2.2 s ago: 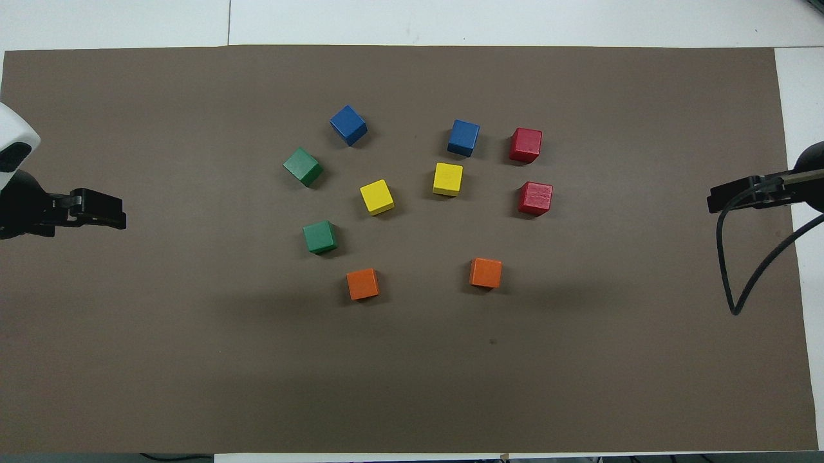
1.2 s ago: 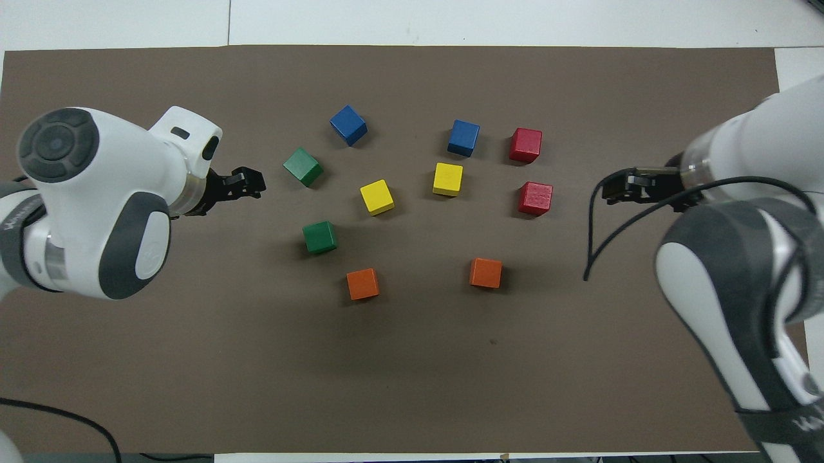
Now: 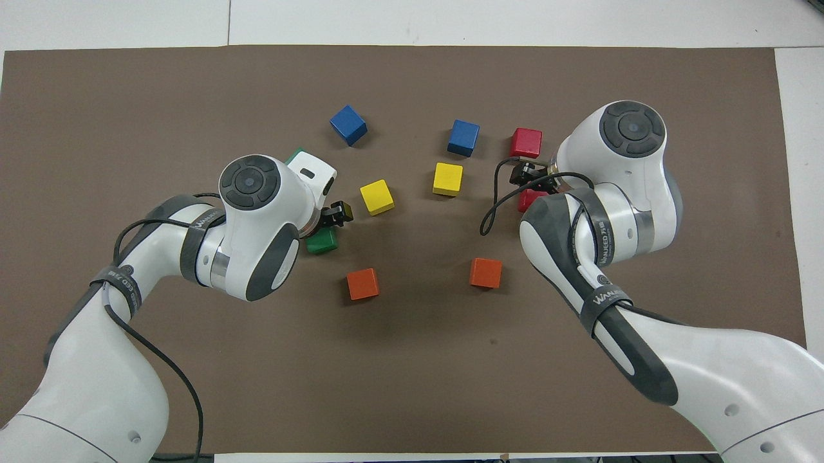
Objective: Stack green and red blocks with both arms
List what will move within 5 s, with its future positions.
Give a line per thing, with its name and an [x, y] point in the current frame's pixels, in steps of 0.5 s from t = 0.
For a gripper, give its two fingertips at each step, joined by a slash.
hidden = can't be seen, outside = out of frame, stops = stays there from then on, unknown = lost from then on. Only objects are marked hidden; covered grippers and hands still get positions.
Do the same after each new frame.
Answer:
green block: [319, 237] [313, 243] [210, 222] [154, 205] [168, 199] [169, 193] hidden [169, 193] hidden hidden hidden
green block: [303, 166] [303, 166] [303, 166] [303, 166] [303, 166] [303, 166] [303, 166] [303, 166] [303, 167] [301, 171] [220, 188]
red block: [534, 198] [534, 198] [542, 197] [593, 196] [657, 201] [648, 203] hidden [650, 203] stops
robot's left gripper: [337, 219]/[294, 231] [327, 238]/[302, 247] [209, 217]/[182, 220] [178, 204]/[152, 204] [182, 201]/[157, 201] [185, 163]/[137, 171] [280, 146]/[240, 174] [295, 136]/[259, 166] [313, 148]/[279, 177] [312, 158]/[289, 179] [246, 169]/[221, 182]
robot's right gripper: [568, 200]/[524, 186] [564, 205]/[521, 191] [548, 206]/[523, 198] [622, 196]/[594, 194] [667, 208]/[641, 207] [671, 204]/[631, 203] [657, 158]/[604, 156] [575, 139]/[527, 133] [558, 125]/[513, 118] [545, 140]/[502, 135] [539, 145]/[514, 141]

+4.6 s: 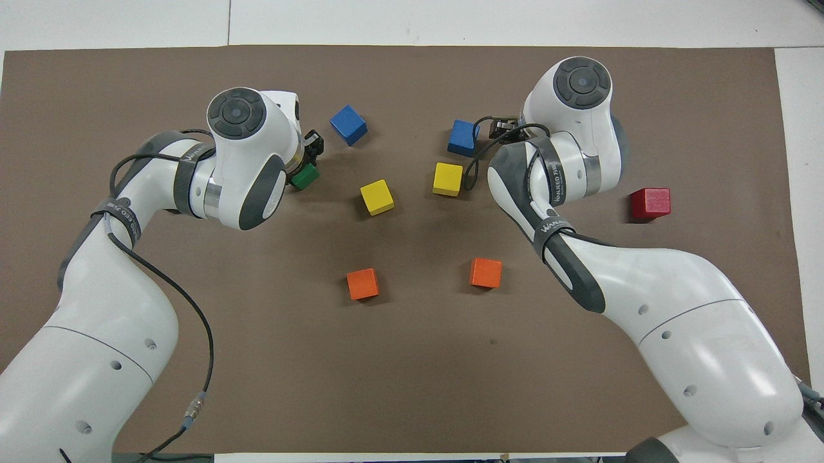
green block: [300, 172] [189, 194] [146, 200] [155, 197] stops
robot's left gripper: [308, 161]/[290, 178] [203, 181]/[175, 191] [162, 200]/[133, 202] [175, 193]/[148, 196] [168, 192]/[141, 196] [171, 188]/[144, 192] [175, 189]/[140, 193] [170, 189]/[122, 195] [116, 225]/[55, 233] [119, 239]/[56, 246] [108, 238]/[40, 244]
robot's right gripper: [542, 143]/[504, 137] [546, 144]/[520, 141] [654, 170]/[626, 168] [670, 186]/[643, 184] [666, 189]/[639, 186] [675, 191]/[630, 187] [735, 171]/[674, 173] [762, 199]/[695, 204] [756, 202]/[690, 208] [769, 205]/[700, 212] [766, 209]/[698, 215]

